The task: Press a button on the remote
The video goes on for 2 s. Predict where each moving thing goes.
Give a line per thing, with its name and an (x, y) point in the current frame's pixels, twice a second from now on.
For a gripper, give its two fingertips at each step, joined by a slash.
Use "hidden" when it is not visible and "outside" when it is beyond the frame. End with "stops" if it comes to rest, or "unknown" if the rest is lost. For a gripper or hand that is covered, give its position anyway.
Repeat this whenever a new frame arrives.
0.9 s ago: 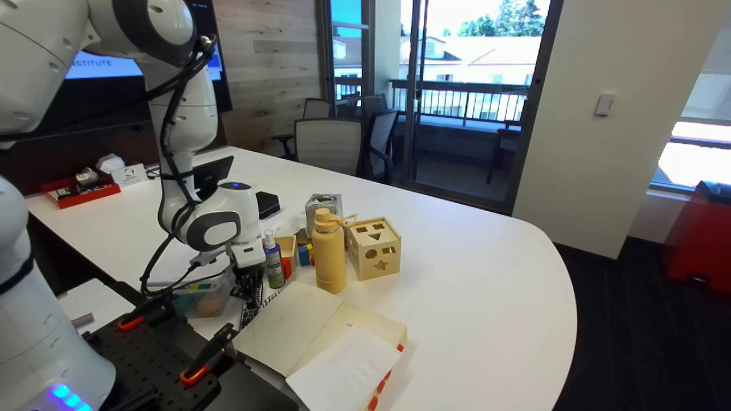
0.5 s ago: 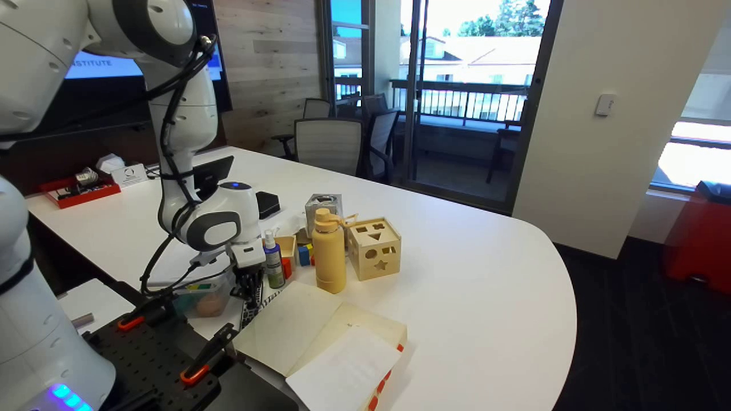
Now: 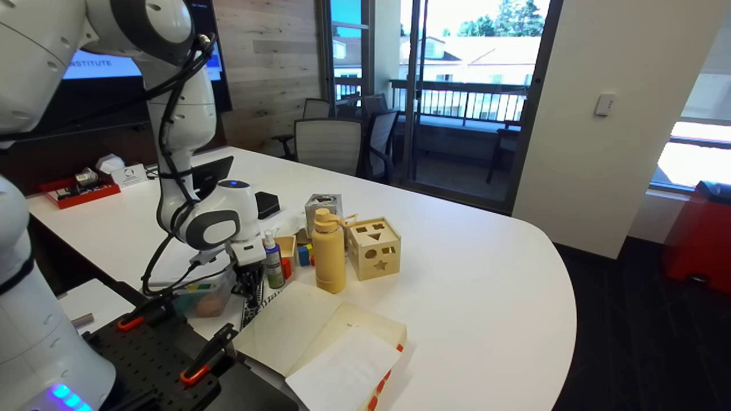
gripper: (254, 301)/(255, 301) (257, 239)/(257, 239) (266, 203)/(266, 202) (254, 162)/(254, 162) (233, 140)/(236, 135)

